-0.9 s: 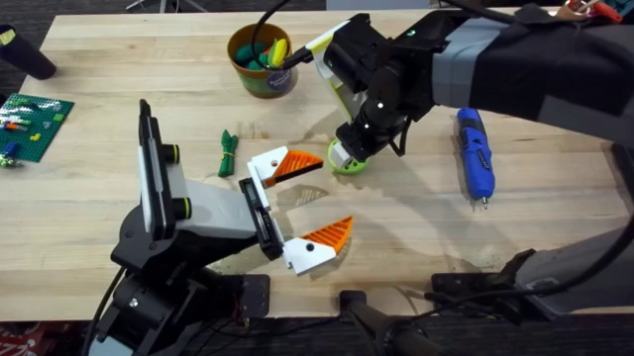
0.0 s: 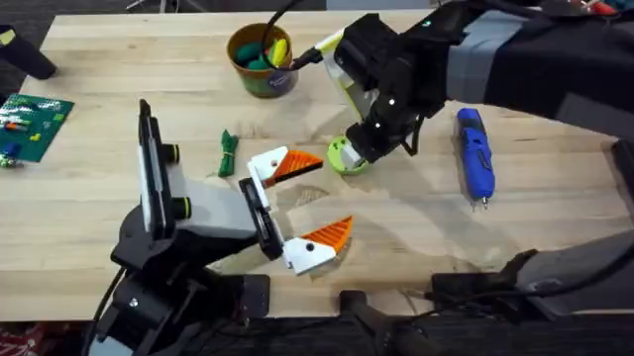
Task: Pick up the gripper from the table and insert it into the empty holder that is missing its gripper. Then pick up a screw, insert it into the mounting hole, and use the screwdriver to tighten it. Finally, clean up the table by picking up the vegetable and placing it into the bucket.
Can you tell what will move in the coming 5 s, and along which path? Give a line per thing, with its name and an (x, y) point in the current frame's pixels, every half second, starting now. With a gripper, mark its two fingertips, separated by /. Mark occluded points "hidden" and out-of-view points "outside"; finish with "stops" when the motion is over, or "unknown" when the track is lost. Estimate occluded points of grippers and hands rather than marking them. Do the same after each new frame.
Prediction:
robot's right gripper: (358, 160)/(374, 147) (357, 160)/(373, 149) (357, 159)/(373, 147) (356, 160)/(372, 148) (355, 160)/(372, 148) (354, 161)/(370, 150) (361, 157)/(363, 155) (362, 156)/(362, 156) (368, 149)/(368, 149) (370, 75)/(370, 75) (307, 115)/(307, 115)

